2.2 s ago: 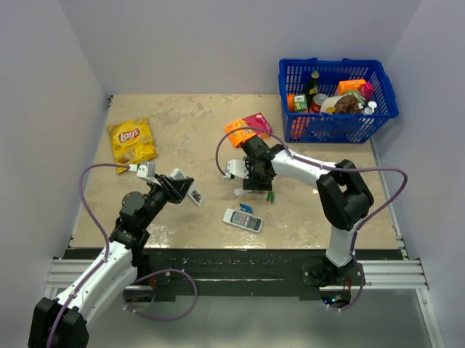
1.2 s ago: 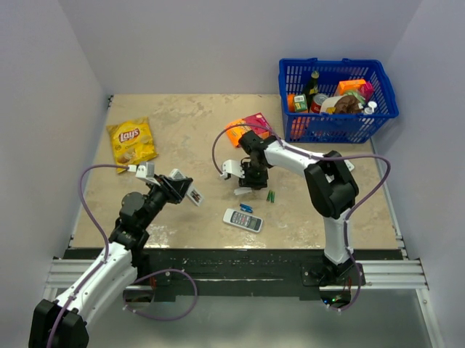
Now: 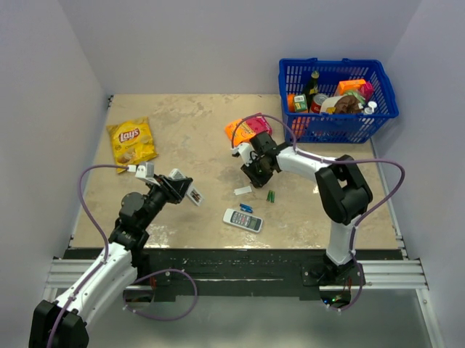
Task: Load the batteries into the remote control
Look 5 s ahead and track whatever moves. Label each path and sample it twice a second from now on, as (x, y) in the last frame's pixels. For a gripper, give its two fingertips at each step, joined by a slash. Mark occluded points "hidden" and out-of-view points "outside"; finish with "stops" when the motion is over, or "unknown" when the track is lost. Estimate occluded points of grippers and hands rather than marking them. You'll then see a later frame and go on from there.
white remote with open battery compartment: (187, 187) (187, 188) (187, 189) (189, 184) (190, 181) (190, 182) (190, 182) (194, 184) stops
robot's left gripper: (187, 177)/(190, 178) (187, 177)/(190, 178) (186, 179)/(190, 180) (189, 173)/(191, 173) (189, 170)/(192, 170) (191, 171)/(193, 171) (193, 171)/(195, 171) (197, 174)/(199, 174) stops
robot's right gripper: (255, 186)/(258, 183) (255, 187)/(257, 184) (257, 193)/(258, 192) (235, 195)/(236, 194) (221, 191)/(222, 191) (212, 193)/(212, 192) (211, 191)/(212, 190) (211, 192)/(212, 191) (211, 194)/(214, 190) (209, 195)/(215, 188) (208, 192)/(220, 178)

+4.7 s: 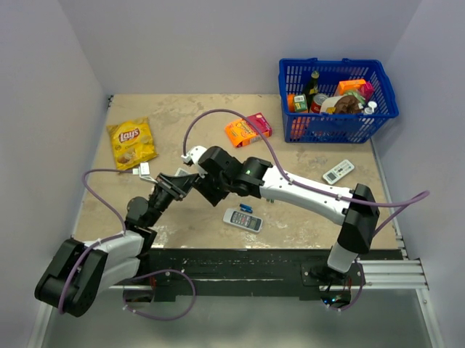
robot's right gripper: (208, 196)/(218, 184) (208, 188)/(220, 174) (219, 184)/(240, 163) (236, 183)/(259, 167) (235, 190)/(256, 174) (234, 191)/(252, 177) (233, 192)/(248, 178) (230, 194)/(242, 182) (228, 198)/(238, 186) stops

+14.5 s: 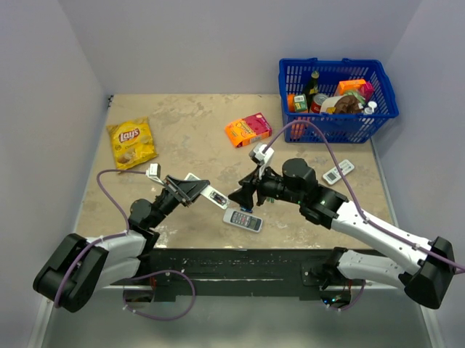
white remote with open battery compartment: (207, 191) (209, 193) (211, 195) (212, 196) (212, 196) (212, 196) (210, 196) (207, 196) (204, 196) (204, 196) (197, 189)
robot's left gripper: (209, 182)/(208, 181) (214, 185)/(214, 184) (215, 187)/(215, 186) (215, 187)/(215, 186) (215, 187)/(215, 186) (215, 187)/(215, 186) (215, 187)/(215, 186) (212, 184)/(213, 183) (207, 188)/(208, 186) (206, 186)/(207, 185) (196, 178)/(199, 178)
robot's right gripper: (229, 195)/(239, 182) (234, 201)/(237, 185) (230, 211)/(227, 201) (230, 213)/(228, 207) (229, 213)/(226, 207) (226, 212)/(224, 206) (225, 211)/(224, 208) (221, 209)/(221, 209) (209, 200)/(209, 200) (213, 195)/(218, 180) (239, 180)/(259, 164)

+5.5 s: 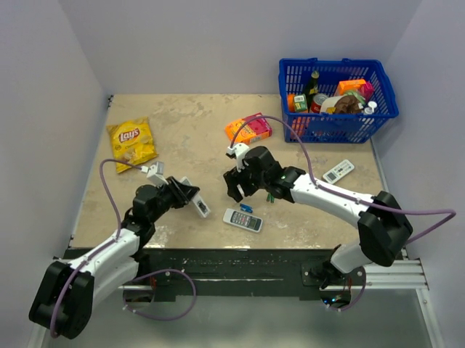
robot's left gripper: (194, 188)/(198, 188) (203, 187)/(205, 187) (204, 187)/(205, 187) (204, 187)/(205, 188) (197, 185)/(199, 185) (194, 187)/(197, 186) (191, 186)/(196, 184) (143, 182)/(160, 169) (143, 189)/(160, 176) (151, 186)/(168, 177) (156, 184)/(174, 177)
robot's right gripper: (228, 194)/(242, 182) (212, 206)/(218, 194) (212, 211)/(213, 204) (212, 210)/(213, 206) (200, 209)/(211, 190) (194, 210)/(208, 193) (198, 207)/(204, 200) (200, 209)/(206, 202) (203, 212)/(212, 203) (216, 194)/(228, 183) (246, 183)/(253, 171)

